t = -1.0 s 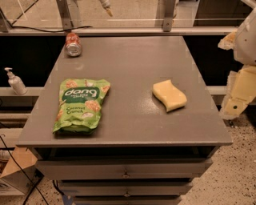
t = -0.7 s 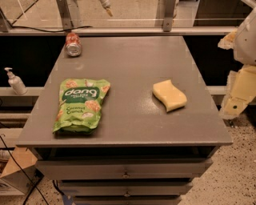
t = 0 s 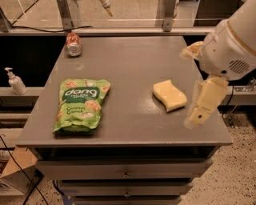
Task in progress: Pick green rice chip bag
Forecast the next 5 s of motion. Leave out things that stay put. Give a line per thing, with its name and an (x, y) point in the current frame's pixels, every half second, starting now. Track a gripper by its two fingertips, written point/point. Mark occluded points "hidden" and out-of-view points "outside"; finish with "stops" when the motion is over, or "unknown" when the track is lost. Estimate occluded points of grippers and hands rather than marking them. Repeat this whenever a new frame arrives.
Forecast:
green rice chip bag: (81, 106) (81, 106) (81, 106) (81, 106) (81, 106) (80, 105) (80, 105) (79, 103) (80, 101) (82, 90) (82, 61)
robot gripper: (188, 125)/(181, 55) (177, 127)/(170, 55) (161, 130)/(156, 60) (125, 137)/(122, 73) (96, 143)/(98, 82) (77, 143)/(83, 87) (68, 137)/(80, 89) (67, 129)/(80, 90) (68, 122)/(80, 89) (71, 107)/(81, 78) (77, 71)/(81, 46)

